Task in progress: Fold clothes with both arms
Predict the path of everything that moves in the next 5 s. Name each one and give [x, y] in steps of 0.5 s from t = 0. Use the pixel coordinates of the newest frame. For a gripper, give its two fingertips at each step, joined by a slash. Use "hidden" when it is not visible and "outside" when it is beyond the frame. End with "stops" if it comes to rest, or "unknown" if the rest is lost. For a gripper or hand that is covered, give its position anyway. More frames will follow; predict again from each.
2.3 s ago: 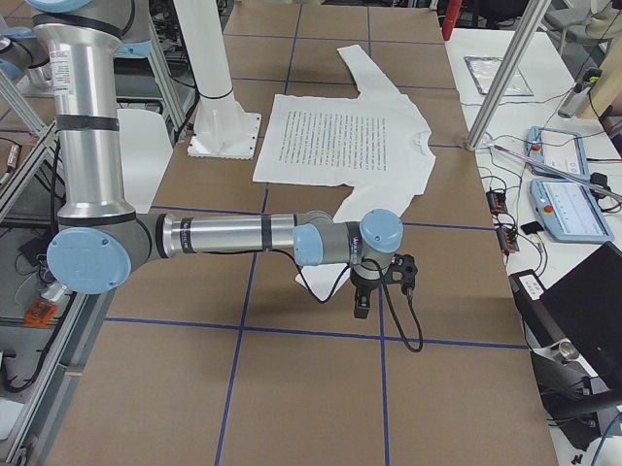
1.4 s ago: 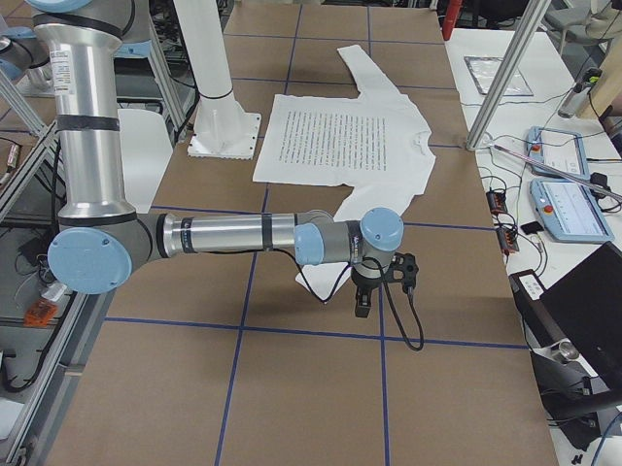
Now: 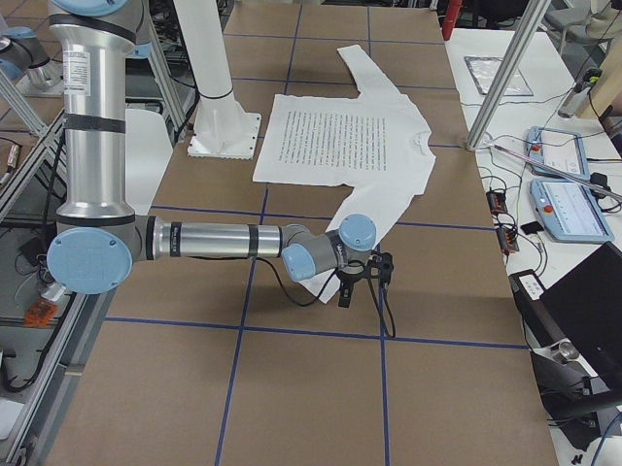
white long-sleeve printed shirt: [355, 155] [355, 155] [355, 155] [355, 155] [355, 155] [355, 155] [354, 153] [354, 149] [353, 145] [352, 140] [350, 136]
robot's right gripper: [345, 274]/[341, 302] [333, 280]/[327, 304] [328, 290]/[322, 310] [330, 287]/[323, 307] [327, 292]/[323, 303] [326, 293]/[325, 294] [342, 255]/[342, 256] [371, 190]/[370, 191] [376, 137]/[376, 137] [369, 100]/[369, 101] [354, 90]/[354, 91]

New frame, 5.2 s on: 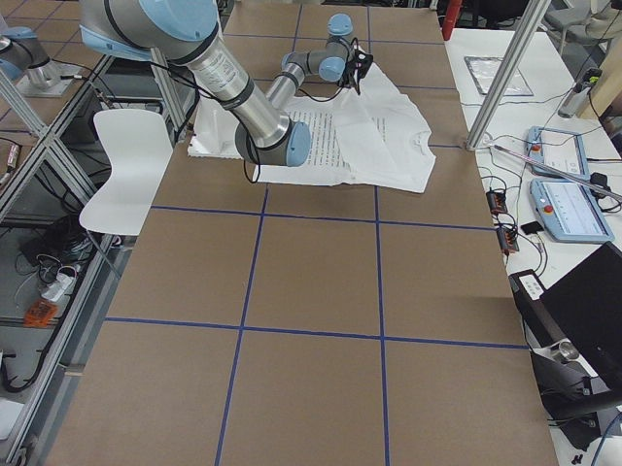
robot's left gripper: outside/[358, 4] outside/[358, 4] outside/[358, 3] outside/[357, 4] outside/[357, 4] outside/[356, 3] [361, 0]/[357, 7] [359, 25]/[355, 31] [361, 32]/[358, 38] [361, 35]/[359, 42] [360, 39]/[358, 46]
robot's right gripper: [350, 88]/[349, 88] [346, 89]/[346, 89] [349, 87]/[349, 88] [355, 87]/[355, 88] [360, 86]/[359, 86] [364, 82]/[361, 89] [371, 75]/[362, 90] [380, 91]/[367, 108] [375, 127]/[364, 147] [367, 162]/[358, 185] [364, 171]/[355, 193]

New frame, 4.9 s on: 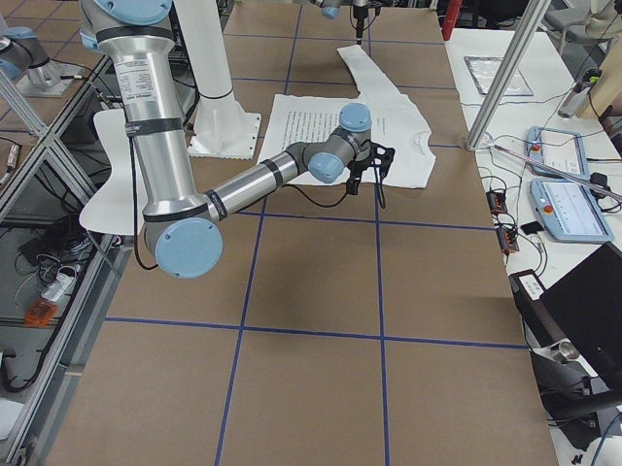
robot's left gripper: [360, 38]/[358, 45] [358, 42]/[356, 48] [356, 43]/[355, 49] [355, 44]/[354, 49] [355, 46]/[354, 48] [354, 47]/[354, 47] [356, 46]/[356, 46] [362, 43]/[362, 43] [357, 68]/[357, 68] [365, 96]/[366, 96] [374, 130]/[374, 130]
robot's right gripper: [364, 170]/[355, 193] [363, 171]/[355, 193] [363, 171]/[355, 193] [363, 171]/[355, 194] [363, 171]/[355, 193] [363, 171]/[355, 193] [363, 171]/[354, 193] [361, 174]/[352, 197] [360, 181]/[352, 205] [359, 187]/[351, 211] [357, 198]/[350, 223]

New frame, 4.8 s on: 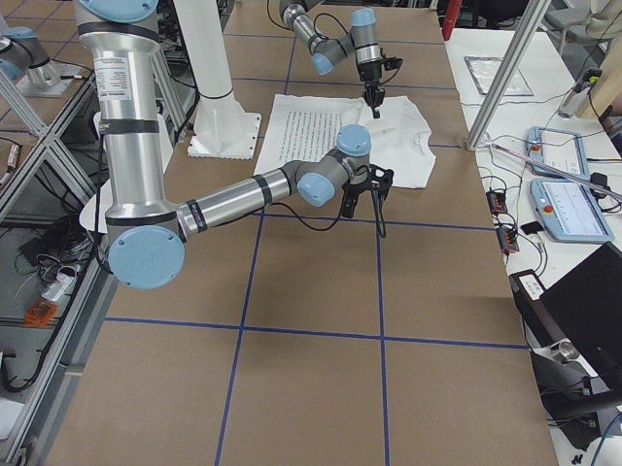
robot's left gripper: [375, 117]/[375, 117] [364, 143]/[364, 143] [356, 153]/[356, 153] [356, 156]/[357, 156] [350, 146]/[356, 146] [339, 111]/[341, 112] [345, 79]/[344, 82] [350, 71]/[349, 75] stops
robot's right gripper: [359, 190]/[350, 214] [355, 208]/[349, 234] [355, 212]/[348, 239] [355, 215]/[348, 241] [355, 207]/[347, 233] [339, 179]/[327, 200] [308, 158]/[293, 177] [278, 157]/[262, 173] [268, 165]/[251, 178] [267, 169]/[253, 180] [266, 172]/[254, 181]

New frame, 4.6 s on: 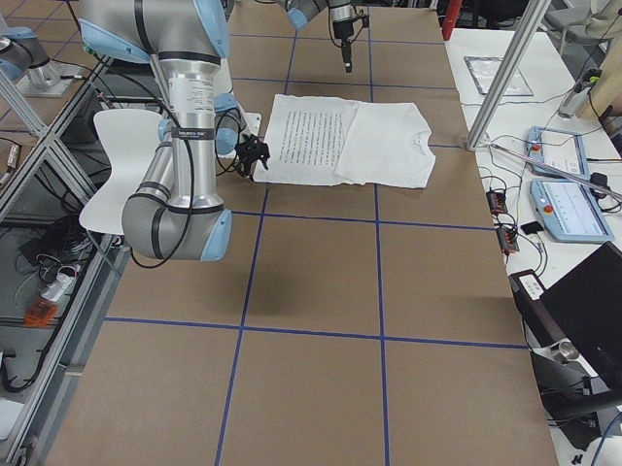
robot's left gripper: [350, 70]/[349, 74] [349, 70]/[349, 73] [349, 70]/[349, 73] [349, 69]/[348, 72] [341, 70]/[342, 73] [311, 75]/[313, 79] [289, 87]/[291, 91] [281, 95]/[283, 100] [273, 97]/[275, 103] stops
robot's right gripper: [267, 170]/[253, 180] [265, 173]/[254, 181] [262, 176]/[256, 180] [259, 178]/[258, 178] stops

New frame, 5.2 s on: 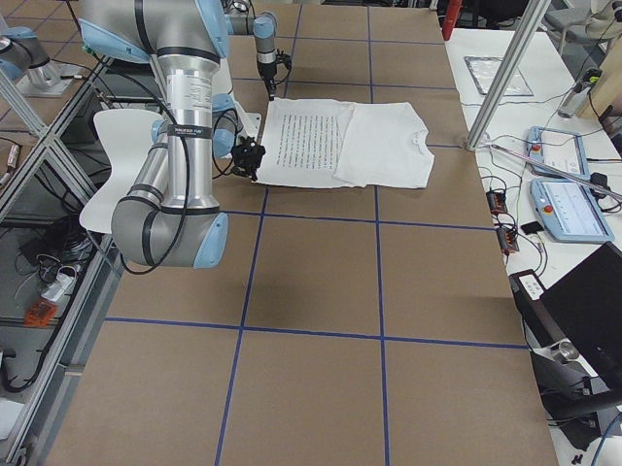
white long-sleeve printed shirt: [345, 144] [344, 142] [344, 141] [357, 141] [365, 142] [373, 143] [379, 142] [381, 143] stops
robot's left gripper: [272, 101]/[272, 102] [270, 95]/[270, 95] [272, 80]/[273, 80] [308, 73]/[308, 73] [343, 71]/[344, 71] [368, 78]/[368, 78] [380, 84]/[380, 84] [390, 89]/[390, 89] [394, 91]/[394, 91] [397, 92]/[397, 93] [400, 95]/[400, 95]
robot's right gripper: [255, 180]/[255, 181] [256, 174]/[255, 175] [263, 163]/[262, 163] [297, 153]/[297, 153] [342, 159]/[341, 160] [379, 165]/[378, 165] [403, 169]/[402, 170] [414, 179]/[413, 180] [417, 183]/[416, 184] stops

